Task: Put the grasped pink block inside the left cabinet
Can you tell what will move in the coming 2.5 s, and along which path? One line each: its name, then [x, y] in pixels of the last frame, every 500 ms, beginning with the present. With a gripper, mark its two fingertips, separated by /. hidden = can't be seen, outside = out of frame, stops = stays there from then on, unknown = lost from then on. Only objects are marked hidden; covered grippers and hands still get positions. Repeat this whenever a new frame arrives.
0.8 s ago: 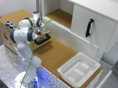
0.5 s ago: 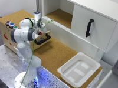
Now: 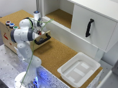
pink block: [40, 33] [44, 27] [48, 21] [51, 17] [52, 17] [53, 17]
robot gripper: [39, 34]/[41, 32] [43, 30]/[45, 27] [48, 26]/[50, 22] [51, 22]/[53, 18] [51, 21]/[54, 17] [51, 20]/[55, 17]

